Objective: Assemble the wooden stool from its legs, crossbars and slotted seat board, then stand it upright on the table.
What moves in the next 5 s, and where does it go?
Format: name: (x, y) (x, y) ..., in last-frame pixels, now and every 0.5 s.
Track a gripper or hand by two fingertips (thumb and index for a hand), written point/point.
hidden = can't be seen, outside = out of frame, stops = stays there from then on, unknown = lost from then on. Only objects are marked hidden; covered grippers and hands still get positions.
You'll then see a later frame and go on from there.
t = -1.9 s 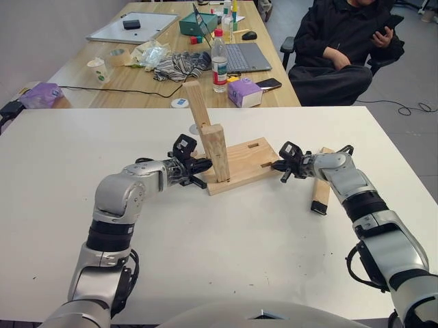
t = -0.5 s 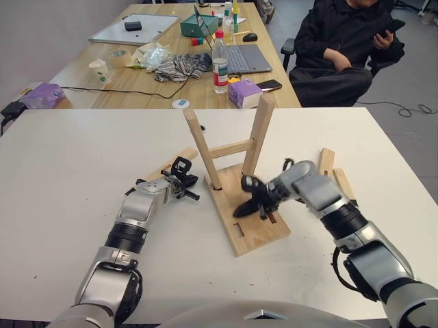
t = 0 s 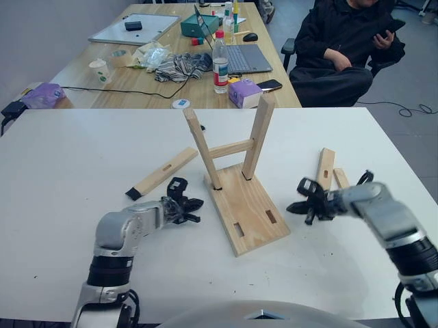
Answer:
wooden seat board with leg frame: (241, 190) (228, 185) stops
short wooden crossbar: (346, 188) (344, 187) (344, 187) (345, 181) (328, 148) (278, 89) (228, 30) (196, 24) (165, 41) (154, 147) (146, 141)
slotted wooden leg: (324, 180) (322, 180) (322, 181) (318, 181) (311, 180) stops
left gripper: (203, 203)/(201, 200) (196, 195)/(194, 193) (171, 147)/(167, 145) (167, 129)/(162, 128) (165, 93)/(157, 93) (176, 51)/(162, 51) (186, 8)/(167, 8) (177, 0)/(162, 0) (140, 27)/(128, 26) (157, 134)/(150, 132) (147, 128)/(139, 126)
right gripper: (287, 210)/(289, 206) (279, 172)/(283, 169) (338, 183)/(346, 180) (341, 196)/(352, 193) (327, 164)/(338, 160) (281, 112)/(294, 101) (236, 60)/(251, 41) (217, 69)/(231, 47) (217, 90)/(237, 61) (240, 71)/(267, 44) (240, 71)/(265, 46)

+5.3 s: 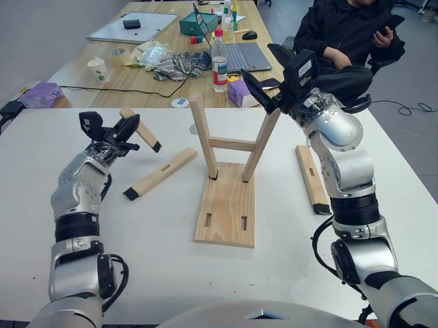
short wooden crossbar: (140, 129) (149, 164) (155, 159) (161, 154) (163, 155) (162, 159) (161, 162) (158, 161) (140, 160) stops
slotted wooden leg: (161, 174) (170, 178) (170, 178) (170, 178) (169, 179) (167, 181) (165, 182) (162, 182) (148, 182) stops
left gripper: (140, 115)/(132, 115) (151, 152)/(144, 150) (157, 147)/(150, 145) (163, 142)/(155, 141) (165, 143)/(157, 142) (164, 148)/(157, 146) (164, 152)/(157, 150) (161, 154)/(153, 152) (124, 131)/(114, 129) (126, 69)/(116, 69) (134, 87)/(126, 87)
right gripper: (241, 69)/(268, 44) (241, 73)/(268, 49) (241, 73)/(268, 49) (241, 73)/(268, 49) (241, 74)/(268, 49) (241, 74)/(267, 50) (240, 75)/(266, 50) (241, 74)/(267, 49) (243, 75)/(269, 51) (240, 80)/(266, 56) (238, 82)/(263, 58)
human hand on the right: (387, 27)/(377, 32) (387, 27)/(377, 32) (387, 27)/(377, 32) (387, 27)/(377, 32) (385, 28)/(375, 33) (382, 30)/(372, 35) (379, 32)/(369, 37) (380, 32)/(371, 37) (387, 28)/(377, 33) stops

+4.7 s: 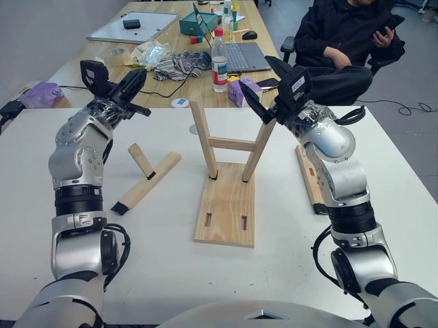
wooden seat board with leg frame: (229, 185) (229, 185) (229, 185) (229, 185) (229, 185) (229, 185) (229, 185) (229, 185) (229, 185) (225, 181) (223, 178)
short wooden crossbar: (142, 161) (140, 163) (140, 162) (144, 153) (160, 106) (176, 59) (191, 89) (206, 137) (221, 186) (221, 196) (219, 196)
slotted wooden leg: (147, 182) (147, 182) (148, 182) (157, 173) (193, 134) (230, 95) (244, 115) (252, 150) (261, 184) (261, 192) (260, 193)
left gripper: (146, 69)/(136, 69) (126, 98)/(120, 100) (139, 185)/(128, 179) (152, 192)/(144, 186) (184, 166)/(174, 159) (215, 140)/(205, 131) (202, 133)/(192, 126) (177, 130)/(168, 127) (152, 126)/(144, 128) (157, 128)/(149, 129) (155, 129)/(148, 131)
right gripper: (239, 81)/(265, 56) (237, 83)/(261, 59) (246, 79)/(274, 58) (244, 75)/(268, 58) (248, 41)/(255, 38) (251, 7)/(241, 18) (251, 49)/(242, 54) (249, 110)/(245, 105) (248, 171)/(248, 155) (247, 194)/(248, 174) (273, 194)/(280, 177)

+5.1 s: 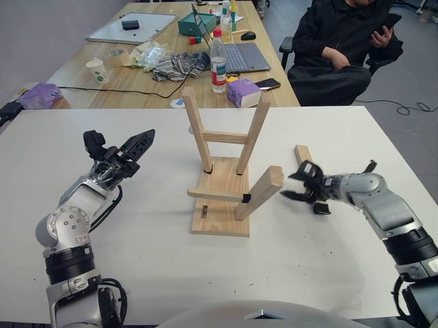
slotted wooden leg: (312, 179) (313, 180) (313, 180) (322, 128) (332, 63) (288, 40) (208, 44) (172, 51) (124, 112) (154, 161) (167, 177)
left gripper: (155, 129)/(147, 132) (154, 128)/(147, 131) (152, 130)/(145, 133) (146, 100)/(137, 103) (139, 61)/(127, 66) (128, 31)/(131, 34) (116, 5)/(144, 6) (103, 0)/(130, 0) (128, 63)/(113, 67) (147, 125)/(139, 129) (167, 150)/(162, 145)
right gripper: (280, 193)/(288, 176) (239, 150)/(248, 144) (326, 50)/(341, 44) (341, 46)/(360, 43) (330, 69)/(353, 71) (294, 90)/(315, 84) (241, 109)/(255, 86) (221, 124)/(227, 99) (231, 149)/(235, 124) (240, 156)/(240, 131) (241, 160)/(241, 134)

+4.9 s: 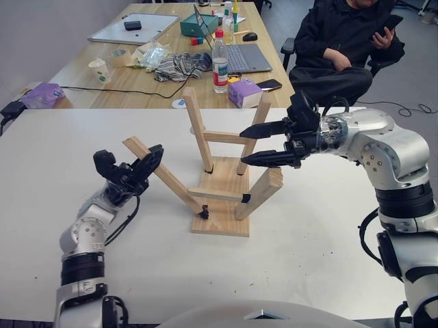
wooden seat board with leg frame: (223, 178) (224, 178) (235, 176) (235, 176) (235, 176) (235, 176) (235, 176) (232, 176) (233, 176) (239, 171) (246, 160)
short wooden crossbar: (219, 195) (219, 195) (219, 187) (218, 187) (220, 185) (225, 184) (224, 184) (223, 183) (228, 183) (235, 180) (241, 168)
slotted wooden leg: (260, 193) (260, 195) (256, 195) (255, 195) (257, 191) (262, 188) (262, 187) (260, 188) (265, 186) (270, 180) (274, 163)
slotted wooden leg: (166, 178) (172, 175) (176, 165) (174, 167) (174, 168) (180, 170) (182, 170) (187, 169) (194, 169) (201, 168) (208, 161)
left gripper: (163, 148)/(158, 144) (181, 159)/(179, 149) (185, 151)/(182, 141) (183, 153)/(179, 143) (183, 155)/(180, 144) (189, 163)/(187, 149) (190, 173)/(192, 157) (196, 176)/(199, 159) (203, 176)/(206, 160) (211, 174)/(212, 158) (220, 159)/(213, 145)
right gripper: (241, 160)/(240, 135) (242, 159)/(245, 133) (240, 136)/(243, 114) (248, 196)/(250, 166) (249, 200)/(259, 181) (258, 198)/(267, 176) (259, 197)/(268, 174) (257, 198)/(266, 175) (259, 196)/(271, 174) (263, 189)/(275, 169) (250, 167)/(266, 145)
human hand on the right: (385, 27)/(376, 33) (385, 29)/(376, 36) (385, 27)/(376, 32) (383, 27)/(375, 33) (383, 28)/(374, 34) (383, 30)/(374, 35) (384, 30)/(374, 34) (378, 29)/(367, 35) (380, 32)/(370, 37) (387, 34)/(377, 39) (387, 34)/(377, 38)

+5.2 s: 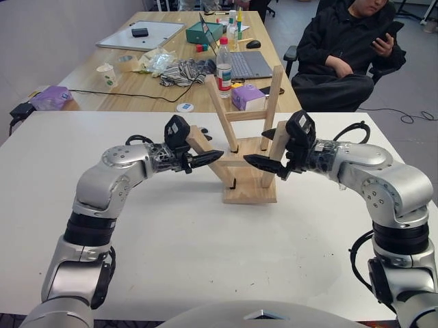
wooden seat board with leg frame: (248, 154) (237, 160) (231, 159) (236, 156) (238, 154) (237, 154) (235, 155) (232, 157) (228, 161) (232, 164) (237, 169)
short wooden crossbar: (243, 162) (220, 161) (214, 160) (230, 156) (238, 155) (236, 156) (233, 157) (224, 159) (215, 163) (216, 170) (214, 180)
slotted wooden leg: (275, 154) (250, 165) (244, 166) (262, 158) (270, 154) (268, 155) (266, 156) (256, 160) (247, 167) (247, 175) (244, 186)
slotted wooden leg: (211, 157) (192, 146) (185, 143) (200, 144) (207, 144) (205, 145) (201, 145) (192, 144) (185, 148) (186, 154) (185, 162)
left gripper: (224, 152)/(212, 138) (167, 86)/(155, 83) (88, 12)/(79, 18) (124, 56)/(112, 60) (178, 54)/(169, 58) (189, 31)/(180, 32) (121, 27)/(113, 27) (177, 112)/(168, 111) (131, 15)/(122, 16) (184, 44)/(176, 41) (157, 82)/(149, 85)
right gripper: (243, 157)/(261, 133) (222, 165)/(238, 139) (225, 154)/(243, 130) (266, 140)/(278, 128) (292, 134)/(299, 134) (294, 137)/(301, 136) (297, 136)/(304, 135) (274, 117)/(283, 113) (274, 38)/(285, 30) (235, 64)/(245, 53) (224, 134)/(232, 132)
human hand on the left: (352, 73)/(344, 78) (351, 65)/(344, 71) (351, 64)/(344, 70) (351, 64)/(344, 70) (350, 64)/(343, 70) (348, 64)/(341, 69) (347, 64)/(339, 69) (348, 62)/(339, 68) (348, 62)/(339, 68) outside (348, 70)/(340, 74)
human hand on the right: (387, 33)/(376, 38) (387, 25)/(377, 30) (387, 24)/(377, 29) (388, 25)/(378, 29) (387, 24)/(377, 29) (383, 24)/(373, 29) (382, 24)/(372, 28) (382, 22)/(373, 27) (384, 23)/(375, 29) (385, 28)/(375, 33) (382, 30)/(372, 36)

